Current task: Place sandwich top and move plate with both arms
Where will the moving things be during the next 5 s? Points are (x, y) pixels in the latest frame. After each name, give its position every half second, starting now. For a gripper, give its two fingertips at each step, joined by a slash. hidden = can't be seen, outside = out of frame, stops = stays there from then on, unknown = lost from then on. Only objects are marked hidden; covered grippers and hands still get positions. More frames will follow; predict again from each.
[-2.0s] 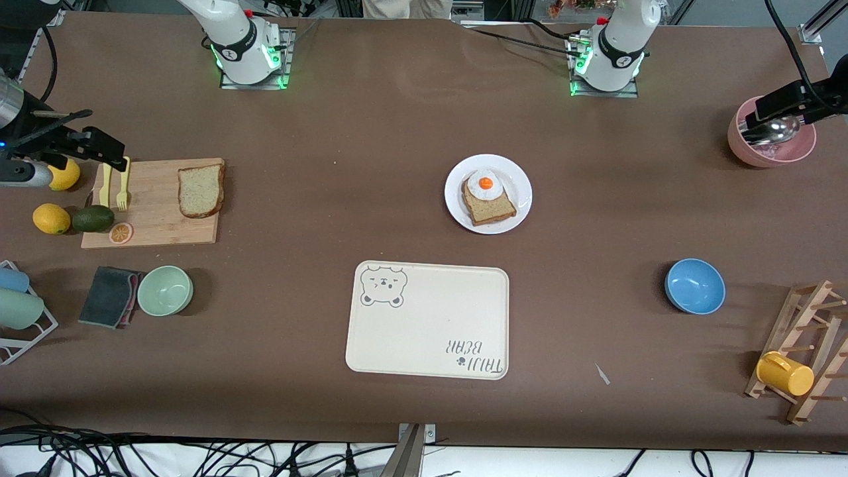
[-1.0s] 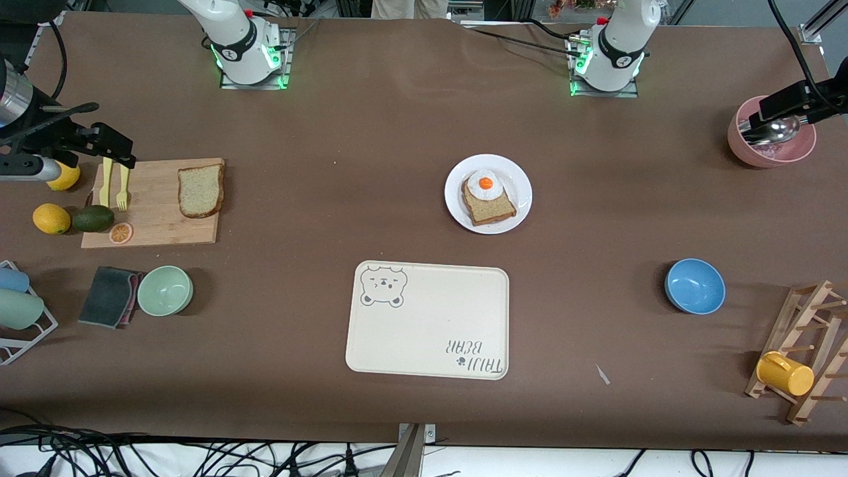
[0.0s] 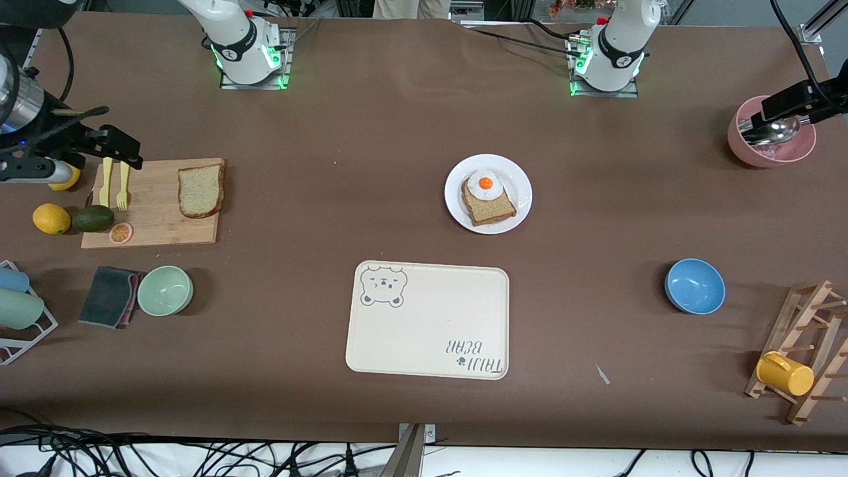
robot's right gripper: (86, 164)/(138, 165) (102, 170)/(152, 170) (149, 189)/(197, 186) (194, 184)/(237, 185) (205, 184)/(247, 185) (204, 189)/(245, 188) (208, 188)/(248, 189) (210, 182)/(249, 183) (192, 186)/(230, 189) (202, 187)/(233, 188) (209, 186)/(229, 187)

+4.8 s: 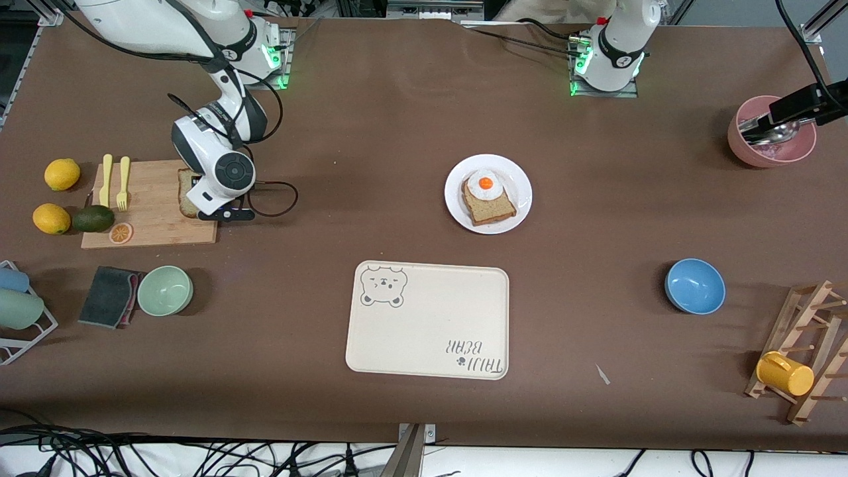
plain bread slice: (200, 191) (200, 191) (205, 190) hidden hidden (468, 191) (470, 191) (475, 192) (481, 193) (487, 195) (491, 195)
robot's left gripper: (761, 126)/(814, 120) (751, 147)/(801, 141) (737, 149)/(784, 144) (727, 153)/(772, 147) (730, 153)/(776, 147) (721, 151)/(769, 147) (720, 151)/(768, 147) (723, 151)/(771, 146) stops
robot's right gripper: (209, 186)/(230, 187) (213, 185)/(218, 186) (212, 183)/(215, 184) (271, 173)/(274, 173) (389, 185)/(392, 185) (450, 176)/(453, 175) (490, 175)/(492, 174) (488, 175)/(491, 175) (493, 172)/(497, 171) (483, 176)/(512, 167) (445, 185)/(486, 177)

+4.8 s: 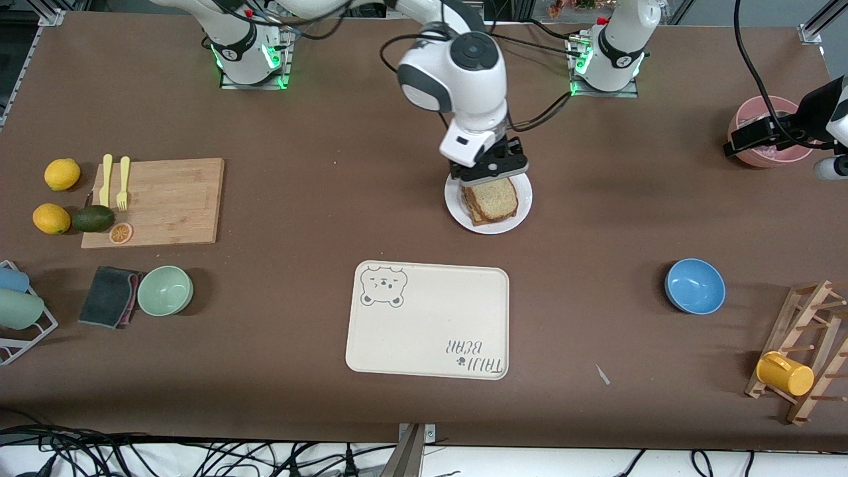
robot's right gripper: (466, 182)/(506, 173) (378, 185)/(422, 182) (252, 193)/(300, 197) (171, 184)/(220, 187) (121, 170)/(170, 174) (87, 154)/(136, 159) (73, 148)/(121, 154) (67, 148)/(115, 155) (43, 145)/(97, 153) (63, 151)/(114, 157) (67, 153)/(119, 159)

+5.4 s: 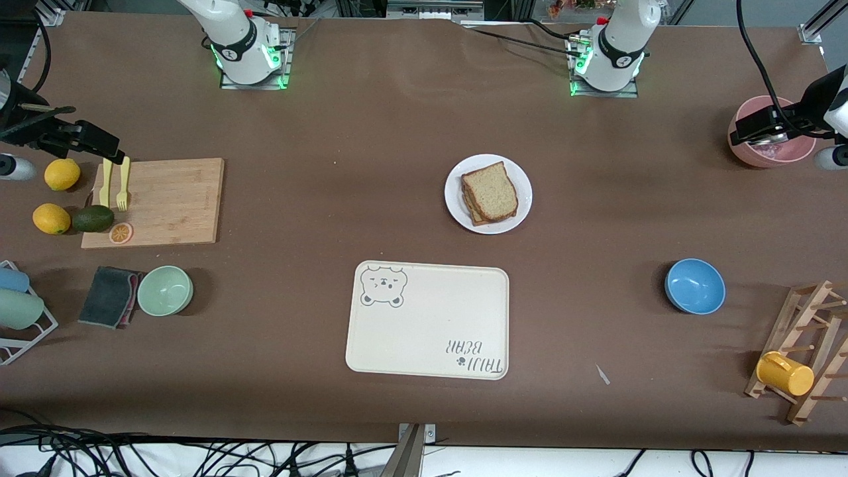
robot's right gripper: (68, 154)/(120, 159) (76, 155)/(127, 160) (77, 159)/(128, 164) (79, 162)/(130, 166) (78, 162)/(130, 166) (84, 170)/(135, 173) (81, 172)/(132, 176) (79, 175)/(130, 179) (70, 176)/(121, 182) (52, 175)/(102, 183) (53, 175)/(103, 183)

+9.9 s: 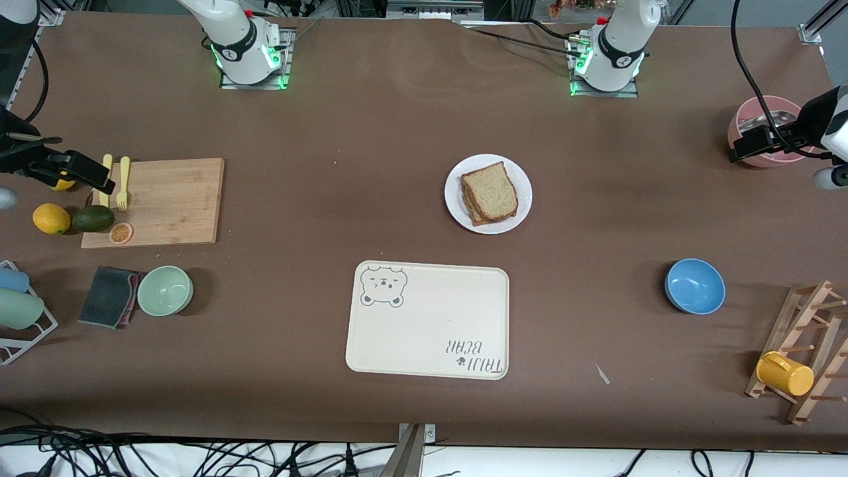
robot's left gripper: (732, 156)/(781, 148) (730, 156)/(779, 148) (725, 161)/(773, 153) (709, 181)/(755, 173) (696, 191)/(741, 184) (664, 214)/(704, 208) (605, 231)/(636, 225) (548, 214)/(574, 212) (527, 201)/(546, 205) (519, 190)/(535, 199) (517, 183)/(534, 193)

